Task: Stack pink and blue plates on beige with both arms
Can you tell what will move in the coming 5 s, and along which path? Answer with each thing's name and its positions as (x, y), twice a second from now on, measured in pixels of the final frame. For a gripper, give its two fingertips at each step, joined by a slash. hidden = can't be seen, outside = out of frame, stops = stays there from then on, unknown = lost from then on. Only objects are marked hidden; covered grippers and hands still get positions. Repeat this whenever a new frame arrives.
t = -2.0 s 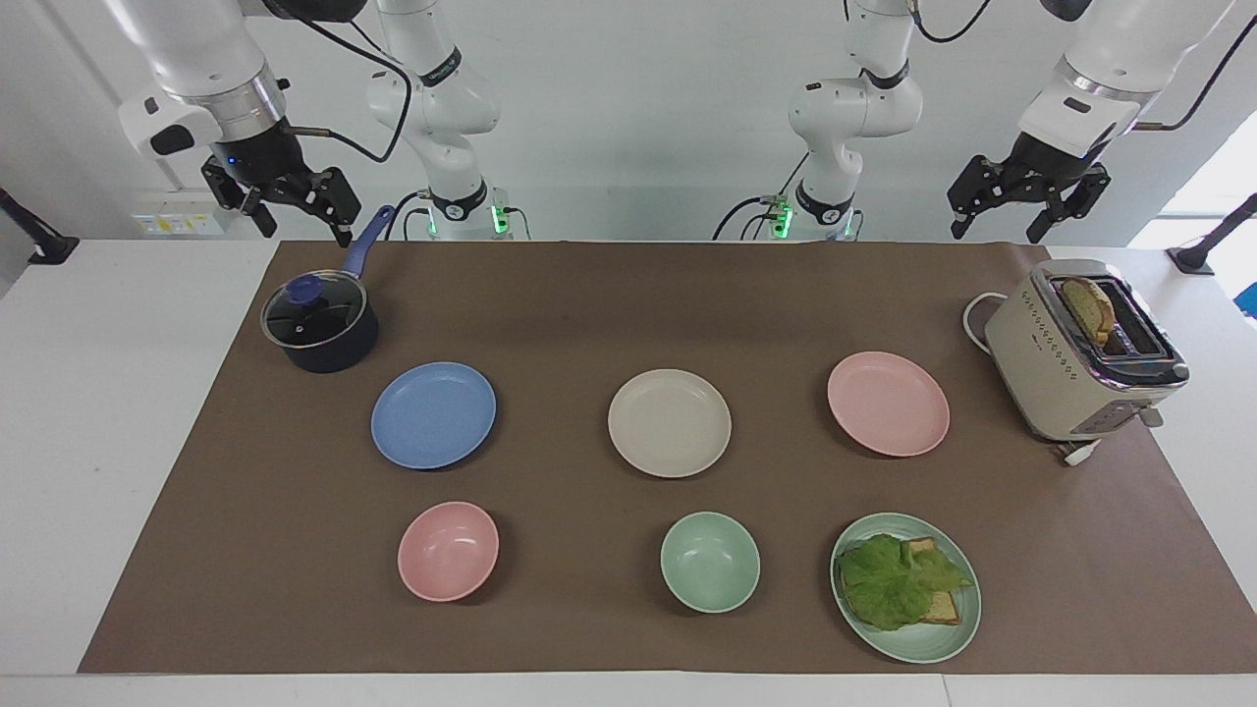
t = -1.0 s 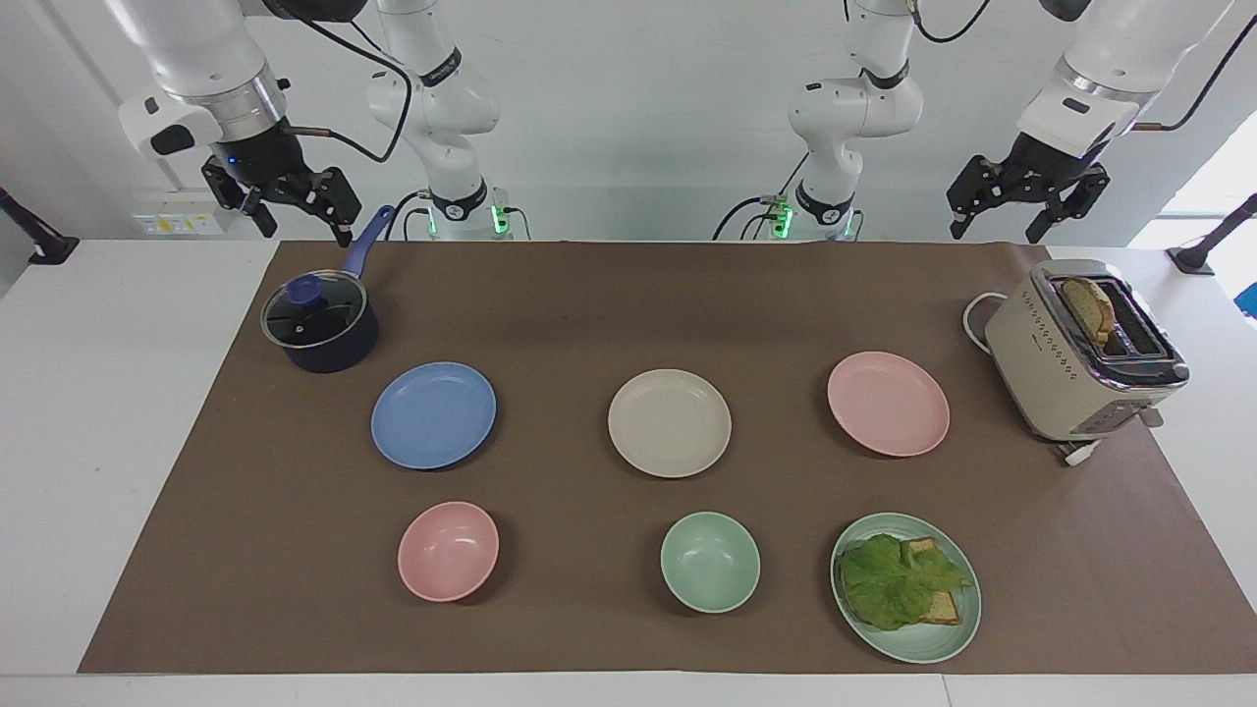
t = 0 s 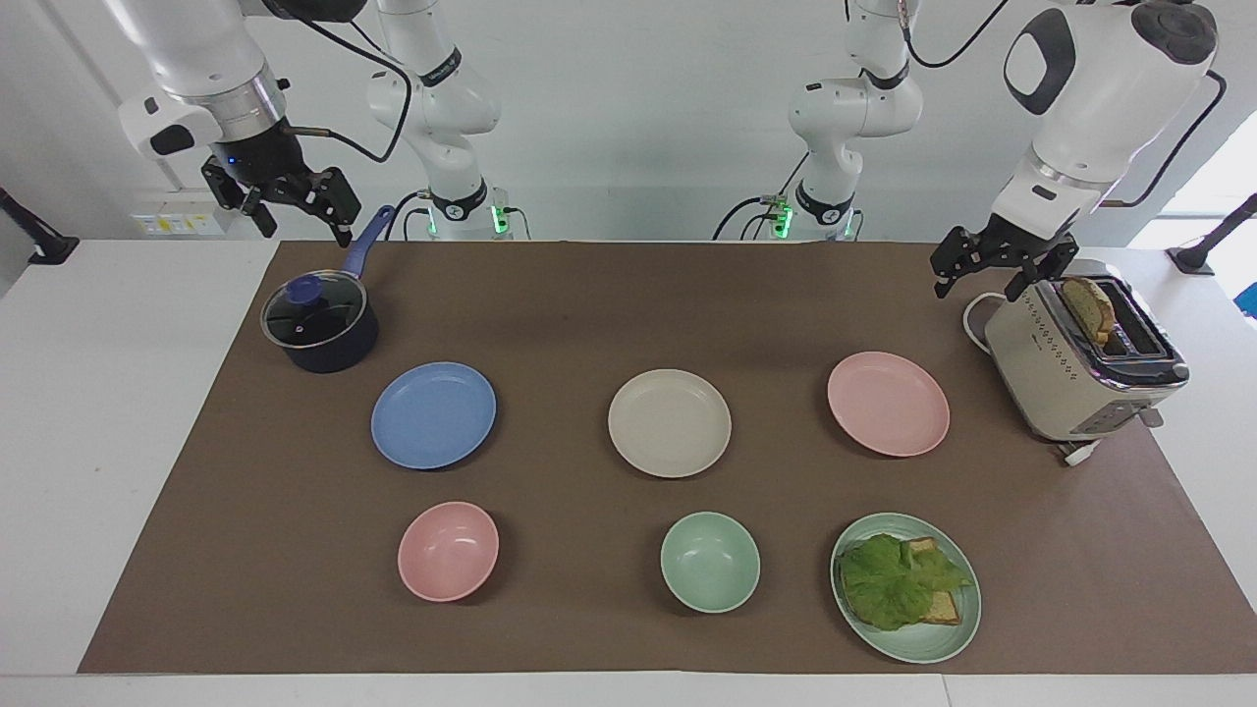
pink plate: (888, 403) (888, 403) (888, 403) (888, 403) (886, 403) (887, 414) (906, 394) (835, 409) (761, 435) (737, 448) (713, 446)
robot's left gripper: (944, 294)/(1009, 296) (948, 351)/(1006, 350) (922, 396)/(973, 393) (919, 408)/(968, 404) (925, 413)/(955, 411) (943, 411)/(946, 410) (976, 372)/(978, 372) (878, 382)/(880, 381) (800, 405)/(802, 404) (777, 417)/(779, 416) (756, 415)/(758, 414)

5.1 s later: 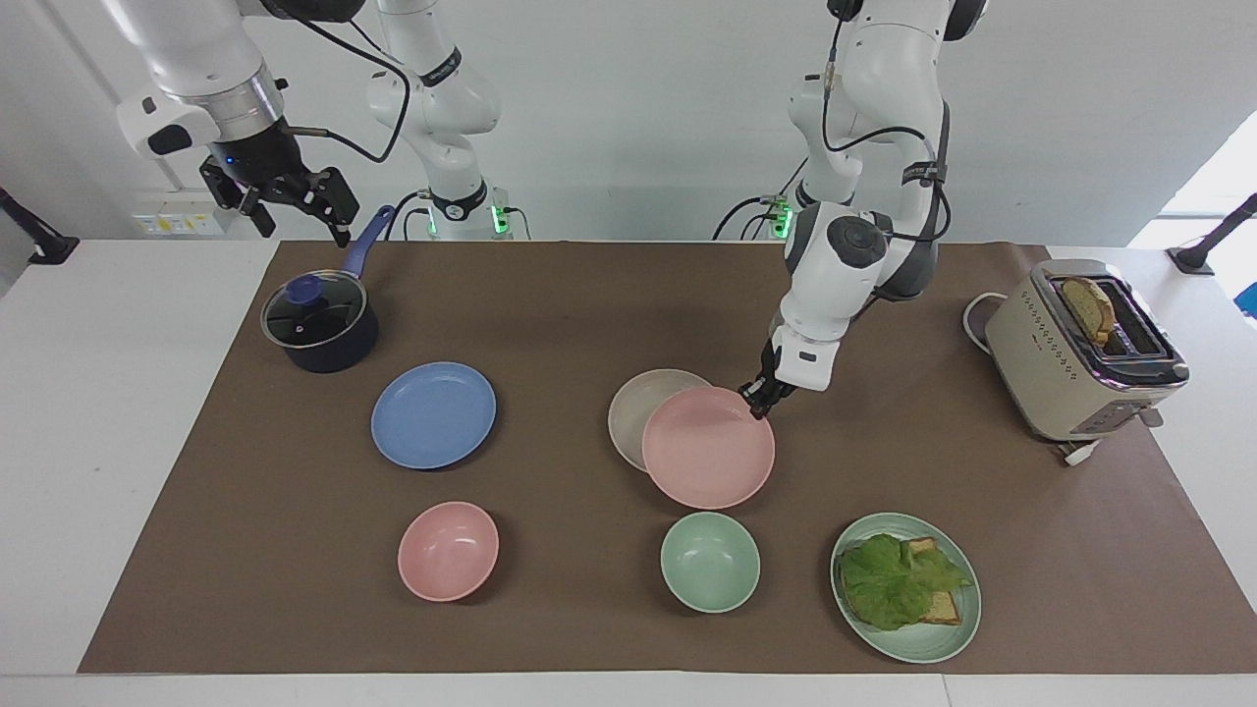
pink plate: (709, 446) (699, 441) (681, 428) (670, 420) stops
robot's left gripper: (756, 415)/(757, 414) (743, 419)/(764, 408) (756, 428)/(794, 406) (767, 430)/(805, 408) (827, 412)/(875, 396) (896, 351)/(952, 345) (939, 301)/(999, 297) (957, 241)/(1022, 239) stops
robot's right gripper: (272, 231)/(342, 241) (272, 231)/(342, 241) (271, 231)/(341, 241) (271, 231)/(341, 241) (265, 240)/(335, 250) (276, 287)/(342, 297) (294, 349)/(352, 359) (331, 396)/(383, 404) (345, 414)/(393, 422) (365, 420)/(381, 423) (372, 420)/(375, 420)

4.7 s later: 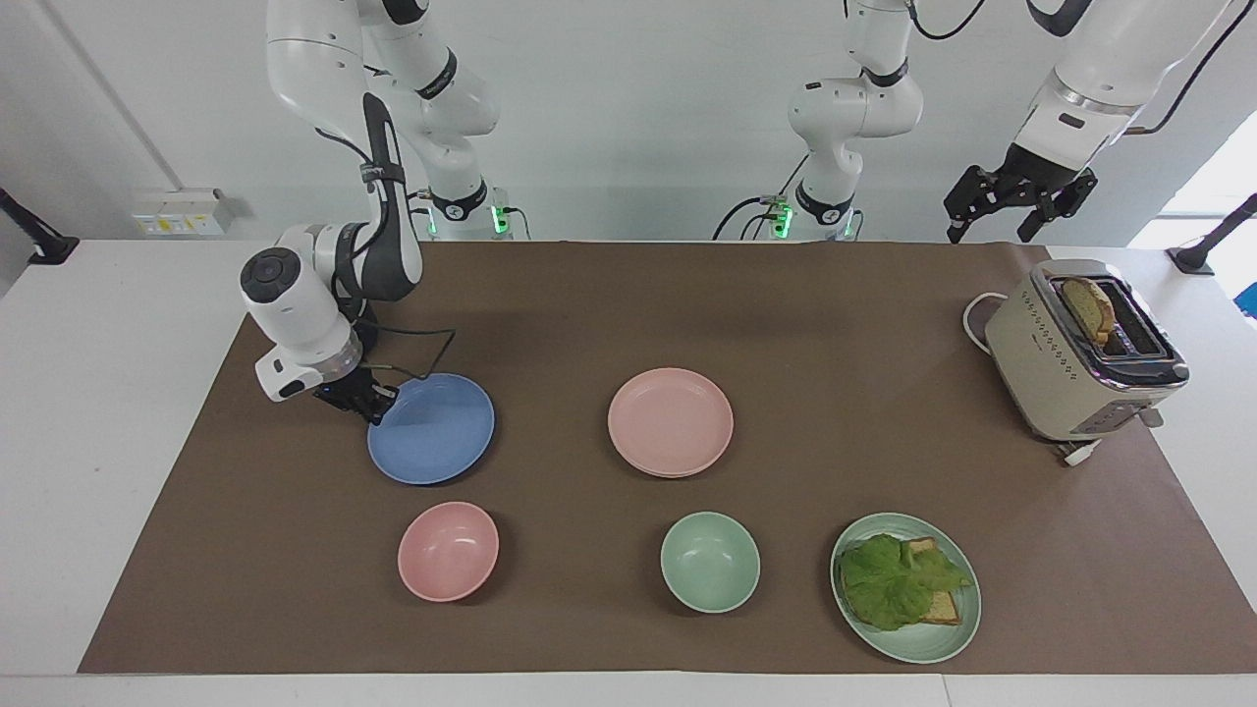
blue plate: (430, 428) (434, 426) (457, 406) (497, 389) (617, 395) (641, 400) (660, 406) (667, 414) stops
robot's right gripper: (372, 420)/(376, 421) (374, 414)/(376, 414) (398, 385)/(401, 385) (474, 374)/(477, 374) (549, 386)/(552, 385) (587, 399)/(590, 399) (605, 407)/(607, 407) (601, 410)/(611, 409) (576, 409)/(627, 402) (457, 359)/(517, 360) (342, 302)/(404, 312)

